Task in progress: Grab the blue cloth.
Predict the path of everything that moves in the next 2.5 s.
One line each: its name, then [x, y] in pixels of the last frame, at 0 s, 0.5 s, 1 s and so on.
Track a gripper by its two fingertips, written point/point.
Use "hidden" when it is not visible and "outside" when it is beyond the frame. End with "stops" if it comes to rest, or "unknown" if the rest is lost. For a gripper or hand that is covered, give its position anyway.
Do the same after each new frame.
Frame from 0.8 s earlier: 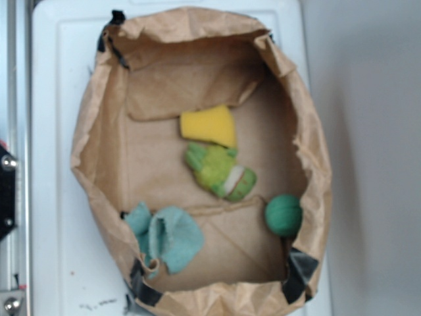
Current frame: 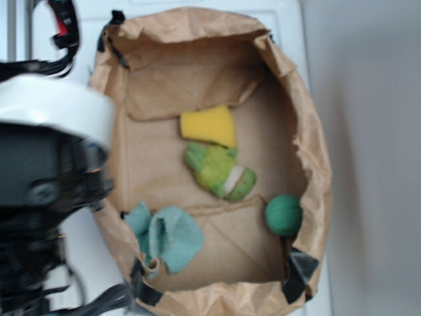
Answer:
blue cloth: [165, 238] [165, 238] [165, 238] [165, 238] [171, 240] [186, 244]
black robot gripper: outside [144, 164]/[189, 128] [158, 178]/[205, 142] [155, 211]/[199, 181] [165, 230]/[200, 208] [195, 228]/[210, 217]

